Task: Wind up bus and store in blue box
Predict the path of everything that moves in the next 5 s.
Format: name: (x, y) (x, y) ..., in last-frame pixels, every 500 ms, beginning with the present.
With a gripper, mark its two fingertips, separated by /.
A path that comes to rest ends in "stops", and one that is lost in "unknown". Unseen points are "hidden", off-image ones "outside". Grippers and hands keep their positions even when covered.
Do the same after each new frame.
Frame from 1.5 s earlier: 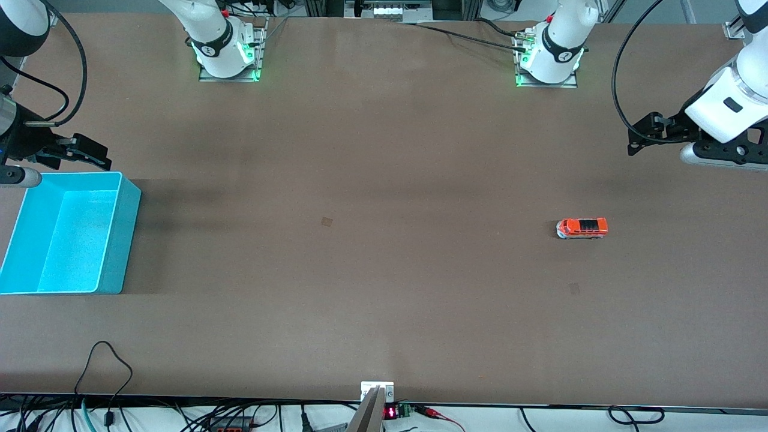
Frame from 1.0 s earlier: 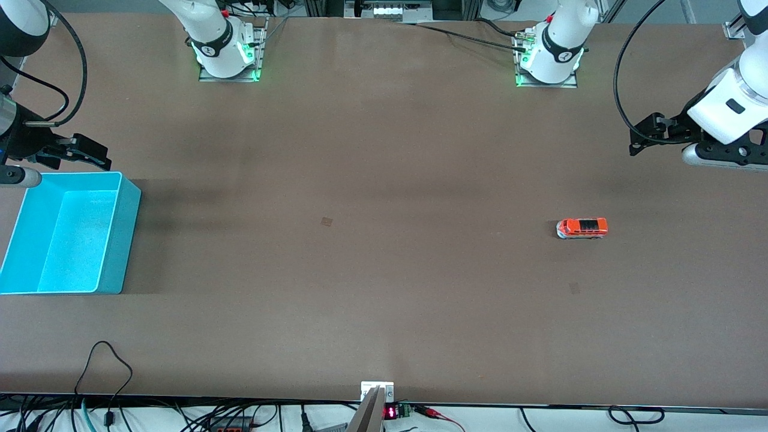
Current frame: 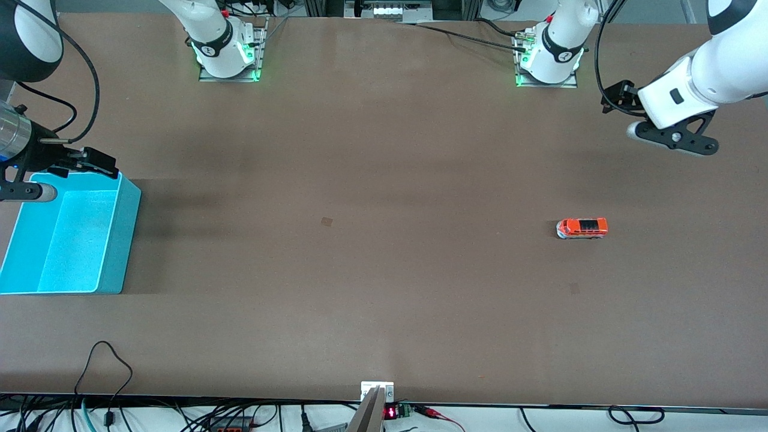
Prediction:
orange toy bus: (582, 228) (582, 228) (582, 228) (582, 228) (582, 228) (582, 228) (596, 229) (615, 230) (634, 231) (661, 232) (668, 232)
robot's left gripper: (607, 108)/(651, 120) (618, 100)/(650, 129) (617, 159)/(627, 196) (606, 203)/(611, 236) (590, 207)/(594, 238) (583, 210)/(587, 238) (582, 218)/(584, 234) (588, 218)/(590, 234) (632, 223)/(636, 239) (663, 224)/(668, 239) (669, 224)/(674, 239)

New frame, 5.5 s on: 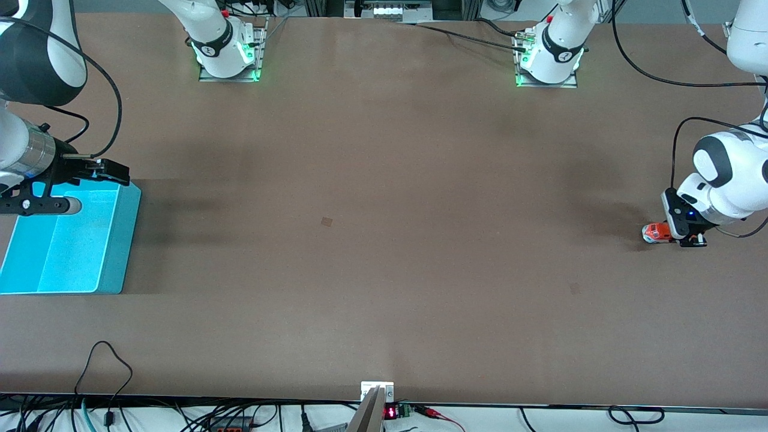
orange toy bus: (667, 232) (607, 234) (534, 236) (388, 241) (240, 246) (193, 248) (154, 250) stops
robot's left gripper: (667, 223)/(672, 240) (658, 218)/(664, 248) (658, 215)/(665, 246) (656, 213)/(664, 243) (655, 211)/(663, 242) (655, 205)/(667, 236) (641, 182)/(669, 209) (616, 169)/(656, 190) (638, 166)/(685, 171) (646, 144)/(694, 146) (639, 146)/(687, 149)
robot's right gripper: (80, 181)/(125, 181) (80, 181)/(125, 181) (80, 181)/(125, 181) (81, 182)/(126, 182) (82, 183)/(126, 183) (82, 183)/(127, 183) (87, 184)/(131, 184) (102, 212)/(141, 197) (114, 241)/(136, 210) (143, 260)/(152, 227) (146, 261)/(153, 230)

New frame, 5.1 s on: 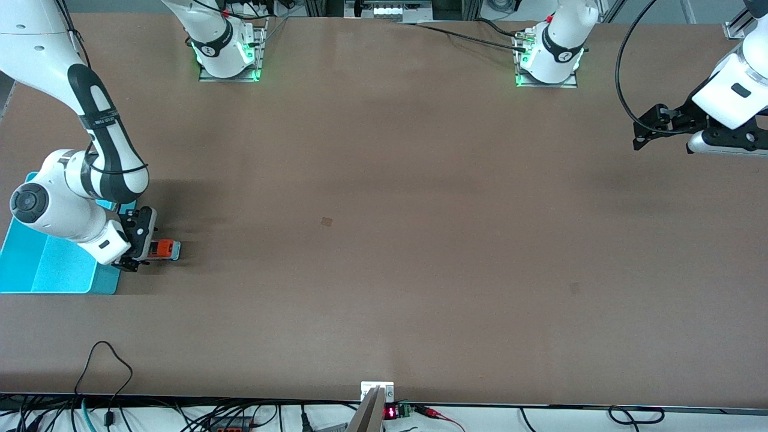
orange toy bus: (154, 250) (154, 250) (154, 253) (158, 257) (130, 250) (84, 232) (69, 227) (71, 233) (76, 238) stops
robot's right gripper: (146, 262)/(153, 231) (152, 268)/(159, 237) (154, 263)/(159, 246) (155, 267)/(166, 251) (133, 257)/(152, 247) (57, 234)/(79, 230) (59, 235)/(80, 234) (62, 237)/(82, 235) (52, 239)/(85, 236) (19, 241)/(61, 238) (12, 207)/(59, 200)

